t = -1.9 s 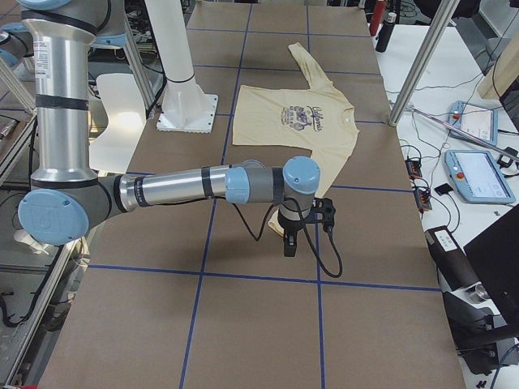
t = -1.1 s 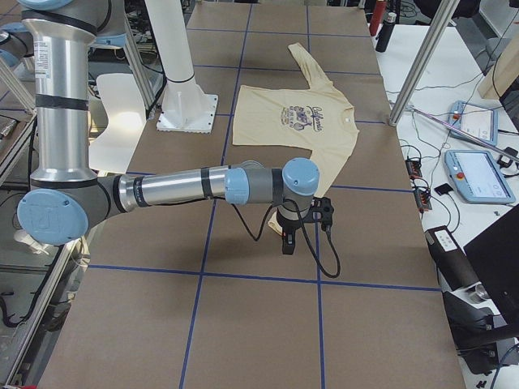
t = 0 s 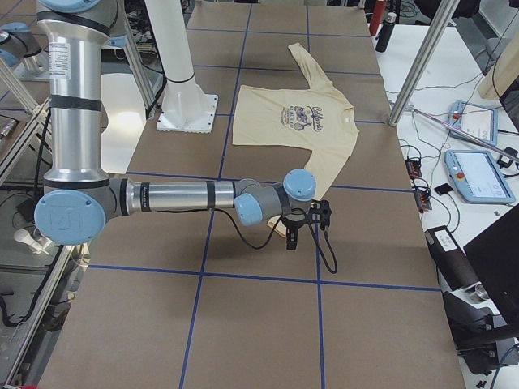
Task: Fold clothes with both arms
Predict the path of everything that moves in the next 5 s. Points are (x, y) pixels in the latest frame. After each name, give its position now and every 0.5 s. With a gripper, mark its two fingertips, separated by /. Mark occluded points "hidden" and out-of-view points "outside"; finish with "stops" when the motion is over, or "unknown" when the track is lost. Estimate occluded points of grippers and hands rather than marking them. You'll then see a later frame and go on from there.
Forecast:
pale yellow long-sleeve shirt: (299, 127) (299, 127) (299, 127) (299, 127) (299, 127) (299, 127) (300, 126) (300, 124) (299, 121) (298, 118) (297, 115)
robot's right gripper: (291, 220)/(290, 245) (290, 221)/(287, 244) (288, 223)/(286, 244) (290, 225)/(287, 246) (288, 225)/(286, 245) (286, 229)/(285, 243) (287, 230)/(287, 231) (305, 200)/(305, 201) (316, 148)/(316, 149) (329, 101)/(329, 102) (329, 77)/(329, 77)

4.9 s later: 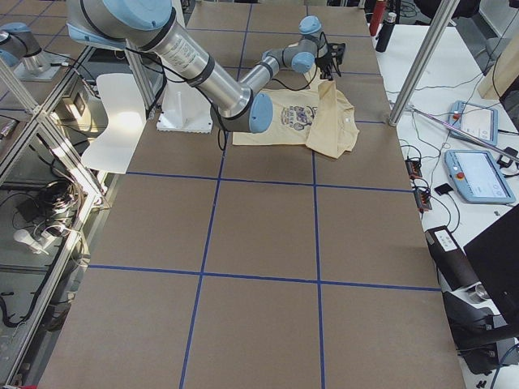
robot's left gripper: outside outside outside (308, 6)/(304, 11) (307, 26)/(305, 31) (302, 37)/(300, 41) (300, 41)/(298, 44) (299, 42)/(298, 45) (299, 43)/(297, 45) (300, 44)/(300, 44) (310, 44)/(310, 44)
robot's right gripper: (330, 78)/(330, 79) (322, 72)/(322, 72) (324, 67)/(323, 71) (324, 55)/(319, 68) (324, 89)/(319, 106) (325, 119)/(323, 139) (324, 137)/(323, 158) (323, 141)/(323, 162) (323, 141)/(322, 162) (323, 141)/(323, 162) (321, 145)/(322, 166)

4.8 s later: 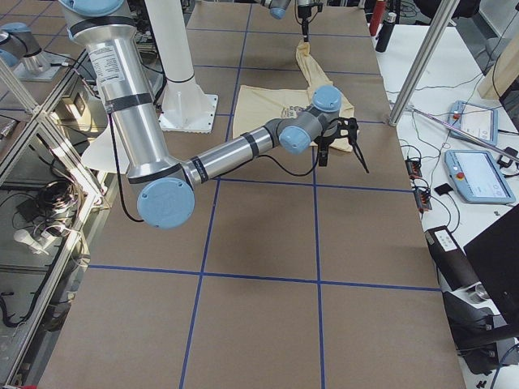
robot's left gripper: (305, 42)/(305, 42) (314, 60)/(314, 60) (319, 91)/(319, 91) (326, 109)/(326, 109) (331, 116)/(331, 116) (329, 118)/(331, 118) (324, 111)/(332, 113) (313, 88)/(319, 88) (310, 70)/(312, 71) stops
robot's right gripper: (322, 143)/(322, 164) (321, 147)/(321, 168) (320, 151)/(320, 172) (320, 153)/(320, 174) (320, 154)/(320, 175) (320, 154)/(320, 175) (320, 153)/(319, 174) (312, 145)/(308, 164) (284, 125)/(275, 141) (260, 125)/(248, 139) (250, 133)/(238, 146)

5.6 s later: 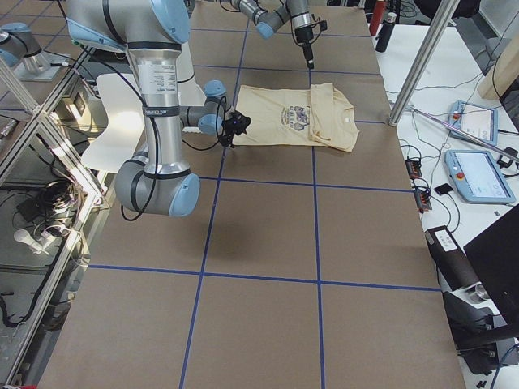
robot's left gripper: (310, 68)/(312, 70) (310, 68)/(312, 69) (310, 68)/(312, 70) (310, 68)/(313, 70) (286, 73)/(290, 77) (259, 77)/(261, 82) (252, 81)/(254, 87) (245, 84)/(246, 89) stops

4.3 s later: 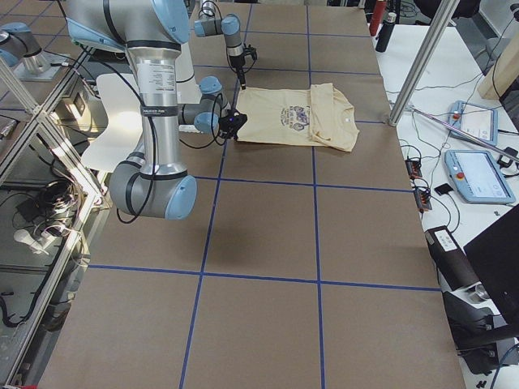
pale yellow long-sleeve shirt: (295, 118) (295, 118) (295, 117) (292, 117) (288, 116) (289, 116) (299, 118) (308, 120) stops
robot's left gripper: (242, 85)/(244, 89) (243, 86)/(243, 89) (241, 87)/(241, 87) (236, 83)/(236, 83) (232, 73)/(232, 73) (259, 71)/(259, 71) (299, 66)/(299, 66) (315, 72)/(315, 72) (325, 81)/(325, 81) (326, 83)/(326, 83) (329, 80)/(330, 80)
robot's right gripper: (237, 139)/(236, 139) (237, 139)/(236, 139) (237, 139)/(236, 139) (233, 136)/(233, 136) (223, 132)/(223, 132) (249, 127)/(248, 128) (296, 124)/(295, 125) (321, 135)/(321, 135) (334, 144)/(334, 144) (339, 143)/(336, 146) (342, 133)/(335, 144)

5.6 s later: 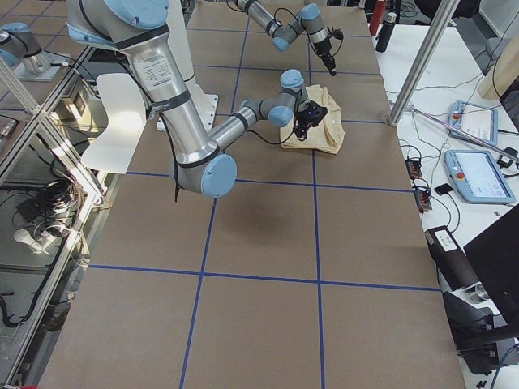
pale yellow long-sleeve shirt: (311, 119) (311, 119) (311, 119) (311, 119) (303, 121) (282, 125) (262, 130) (253, 132) stops
robot's left gripper: (333, 75)/(334, 76) (332, 75)/(334, 76) (332, 74)/(334, 75) (332, 74)/(334, 75) (332, 74)/(334, 75) (332, 73)/(334, 74) (331, 72)/(332, 73) (318, 70)/(319, 70) (291, 77)/(294, 77) (271, 92)/(273, 94) (265, 94)/(267, 96)
robot's right gripper: (317, 126)/(307, 138) (303, 131)/(292, 142) (293, 137)/(283, 148) (289, 138)/(281, 147) (284, 143)/(283, 144) (265, 136)/(265, 137) (220, 125)/(219, 126) (211, 116)/(205, 121) (257, 110)/(243, 123) (291, 121)/(278, 136) (293, 123)/(280, 138)

